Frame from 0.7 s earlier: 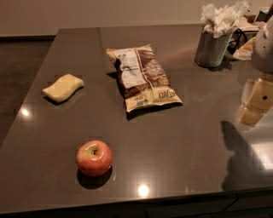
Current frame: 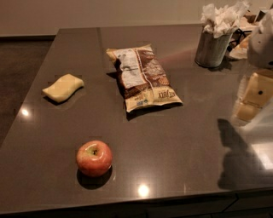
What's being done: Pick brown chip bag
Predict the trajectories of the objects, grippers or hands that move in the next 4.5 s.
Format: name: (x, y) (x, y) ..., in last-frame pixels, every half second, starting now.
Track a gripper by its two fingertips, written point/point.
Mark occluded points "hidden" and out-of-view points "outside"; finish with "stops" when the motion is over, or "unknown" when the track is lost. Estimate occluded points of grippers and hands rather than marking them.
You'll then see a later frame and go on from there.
brown chip bag: (143, 78) (143, 78) (143, 78) (143, 78) (143, 78) (143, 78) (141, 79) (137, 79) (134, 76) (142, 66)
robot gripper: (237, 124)/(240, 97) (202, 112)/(206, 89) (167, 100)/(171, 80) (151, 97)/(164, 78) (135, 94)/(157, 76) (131, 96)/(156, 79) (127, 97)/(150, 82) (125, 96)/(143, 84) (127, 92)/(136, 84) (138, 79)/(144, 73)

